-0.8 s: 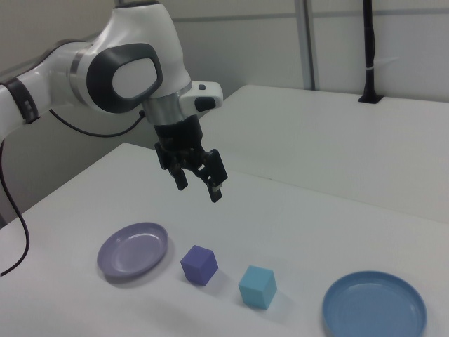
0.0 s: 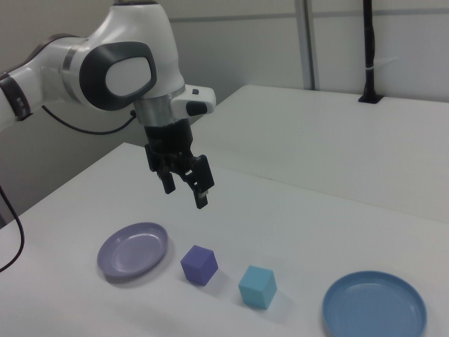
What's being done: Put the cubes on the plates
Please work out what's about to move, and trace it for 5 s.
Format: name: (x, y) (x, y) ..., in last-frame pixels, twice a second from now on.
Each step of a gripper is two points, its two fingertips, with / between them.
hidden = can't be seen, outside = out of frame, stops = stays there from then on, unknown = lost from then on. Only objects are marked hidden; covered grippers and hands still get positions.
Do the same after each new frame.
light blue cube: (257, 287) (257, 287) (257, 287) (271, 283) (293, 277) (318, 278) (344, 292) (371, 307) stops
gripper: (202, 206)/(172, 193) (218, 239)/(186, 230) (253, 279)/(221, 270) (273, 300)/(241, 293) (274, 295)/(255, 290) (339, 296)/(318, 289) (381, 319)/(358, 310) (391, 303)/(352, 289) (283, 278)/(255, 258) (219, 271)/(191, 259) (211, 262)/(185, 253)

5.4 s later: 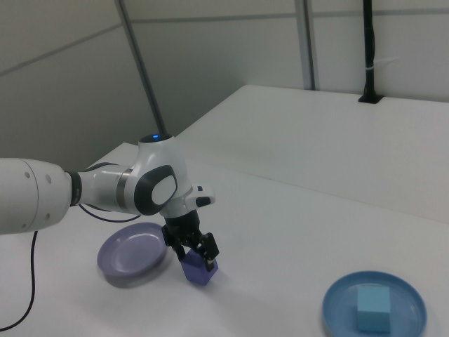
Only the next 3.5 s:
purple cube: (199, 265) (201, 264) (169, 254) (137, 245) (131, 245) (132, 249) stops
gripper: (210, 269)/(184, 261) (207, 268)/(190, 262) (139, 233)/(124, 230) (133, 247)/(120, 245) (136, 241)/(117, 237) (155, 208)/(136, 204) (186, 186)/(161, 179) (225, 206)/(195, 192)

